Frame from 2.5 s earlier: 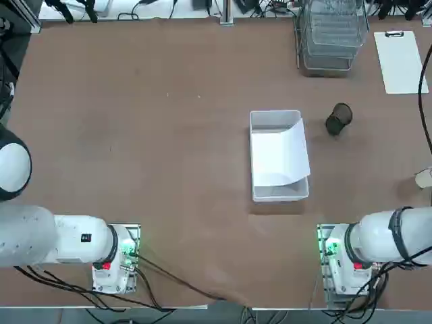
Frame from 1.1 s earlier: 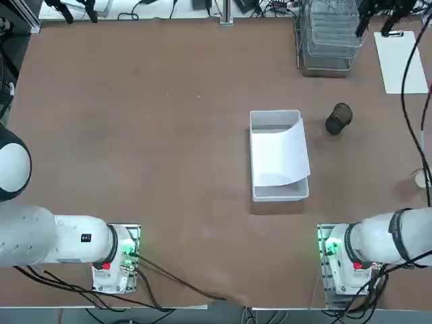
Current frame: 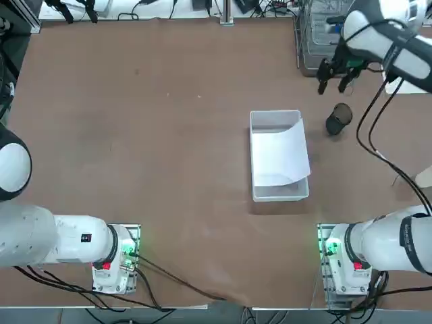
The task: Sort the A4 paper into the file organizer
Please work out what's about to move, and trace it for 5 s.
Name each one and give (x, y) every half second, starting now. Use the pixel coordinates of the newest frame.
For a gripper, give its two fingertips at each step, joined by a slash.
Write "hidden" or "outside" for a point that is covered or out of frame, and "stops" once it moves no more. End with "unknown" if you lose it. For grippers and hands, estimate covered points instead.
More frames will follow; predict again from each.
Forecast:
right gripper: (321, 93)/(341, 92) (304, 109)/(323, 108) (302, 125)/(319, 124) (300, 131)/(316, 130) (297, 137)/(312, 136) (296, 142)/(310, 142) (297, 144)/(309, 143) stops

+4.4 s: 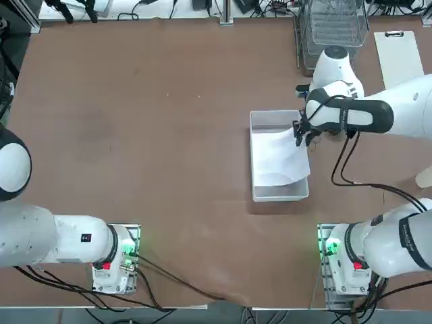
white A4 paper sheet: (281, 156) (280, 157) (280, 157) (280, 157) (281, 155) (296, 126) (310, 97) (327, 72) (348, 51) (358, 38) (356, 18)
right gripper: (298, 146)/(308, 146) (299, 146)/(307, 146) (300, 147)/(306, 146) (301, 147)/(305, 147) (302, 142)/(306, 142) (319, 111)/(323, 112) (335, 79)/(339, 81) (351, 53)/(356, 56) (368, 30)/(372, 33) (373, 8)/(377, 10) outside

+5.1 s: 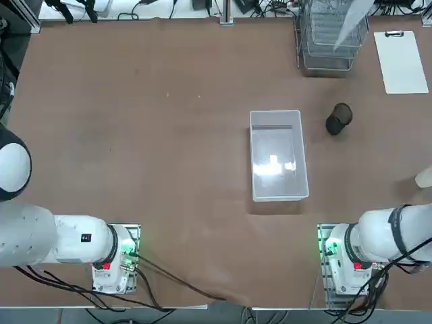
white A4 paper sheet: (355, 12) (341, 1) (337, 1) (344, 3) (349, 4) (347, 5) (342, 6) (346, 10) (352, 14) (355, 22) (348, 34)

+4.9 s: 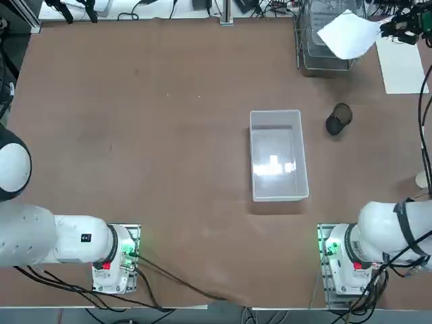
white A4 paper sheet: (349, 34) (347, 32) (344, 27) (341, 22) (338, 22) (334, 17) (333, 12) (335, 17) (335, 18) (335, 15) (336, 12)
right gripper: (381, 28)/(382, 32) (379, 25)/(381, 30) (376, 22)/(377, 26) (373, 18)/(374, 23) (364, 18)/(365, 23) (356, 21)/(357, 25) (353, 25)/(354, 30) (355, 27)/(355, 32) (351, 29)/(351, 33) stops

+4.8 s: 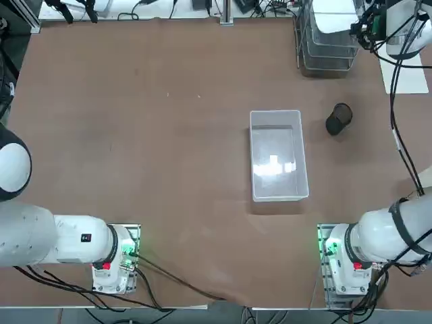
white A4 paper sheet: (335, 12) (336, 13) (336, 13) (336, 14) (336, 15) (337, 18) stops
right gripper: (351, 26)/(351, 31) (350, 28)/(350, 32) (348, 29)/(348, 34) (347, 30)/(347, 35) (346, 32)/(346, 37) (346, 26)/(344, 40) (350, 13)/(348, 39) (352, 5)/(351, 32) (361, 10)/(368, 36) (375, 9)/(390, 28) (381, 11)/(402, 20)

